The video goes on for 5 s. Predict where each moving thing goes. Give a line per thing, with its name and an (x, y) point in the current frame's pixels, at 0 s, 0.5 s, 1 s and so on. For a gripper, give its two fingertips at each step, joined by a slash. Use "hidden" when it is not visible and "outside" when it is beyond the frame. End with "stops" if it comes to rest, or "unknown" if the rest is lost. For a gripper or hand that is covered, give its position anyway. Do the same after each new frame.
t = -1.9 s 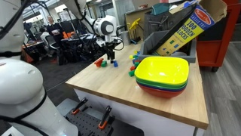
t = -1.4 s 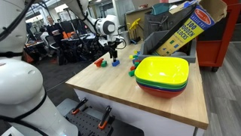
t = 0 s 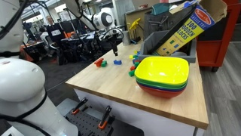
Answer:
gripper: (117, 56)/(115, 54) (114, 56)/(115, 54) (115, 57)/(116, 55) (115, 59)/(117, 56) (116, 59)/(118, 57) (116, 59)/(118, 56) (117, 59)/(119, 55) (116, 59)/(118, 56) (116, 60)/(118, 57) (115, 60)/(117, 57) (115, 62)/(117, 58)

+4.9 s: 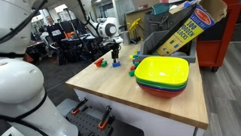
gripper: (115, 62)/(117, 59) (116, 59)/(117, 55) (112, 59)/(112, 56) (111, 62)/(110, 59) (111, 61)/(110, 57) (112, 62)/(111, 58) stops

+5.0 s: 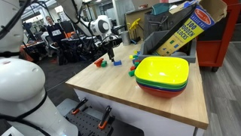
gripper: (113, 62)/(111, 59) (112, 59)/(109, 57) (114, 59)/(113, 58) (116, 59)/(116, 59) (115, 60)/(115, 60) (113, 60)/(113, 60) (113, 61)/(113, 61) (113, 61)/(113, 61) (114, 61)/(114, 61) stops

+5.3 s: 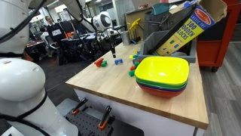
gripper: (115, 58)/(115, 58) (115, 54)/(114, 54) (119, 56)/(116, 54) (116, 57)/(113, 55) (115, 59)/(111, 57) (116, 60)/(112, 58) (117, 61)/(112, 59) (111, 62)/(106, 59) (105, 60)/(100, 57) (106, 61)/(99, 59) (107, 62)/(100, 61)

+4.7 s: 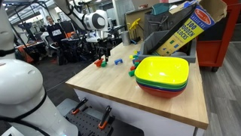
gripper: (107, 61)/(100, 60) (107, 63)/(100, 61) (107, 64)/(100, 62) (107, 64)/(100, 63) (109, 64)/(101, 63) (108, 63)/(100, 63) (110, 63)/(102, 63) (112, 63)/(104, 63) (112, 63)/(105, 62) (112, 61)/(105, 59) (115, 60)/(110, 58)

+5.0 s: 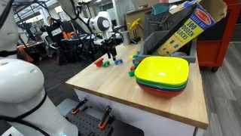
blue arch block: (119, 62) (119, 62) (119, 62) (119, 61) (115, 59) (111, 57) (108, 57) (106, 59) (104, 60) stops
gripper: (115, 60)/(110, 58) (116, 62)/(112, 60) (117, 64)/(115, 63) (118, 63)/(117, 63) (114, 60)/(113, 60) (110, 59)/(108, 59) (108, 60)/(106, 60) (105, 61)/(103, 60) (104, 62)/(101, 62) stops

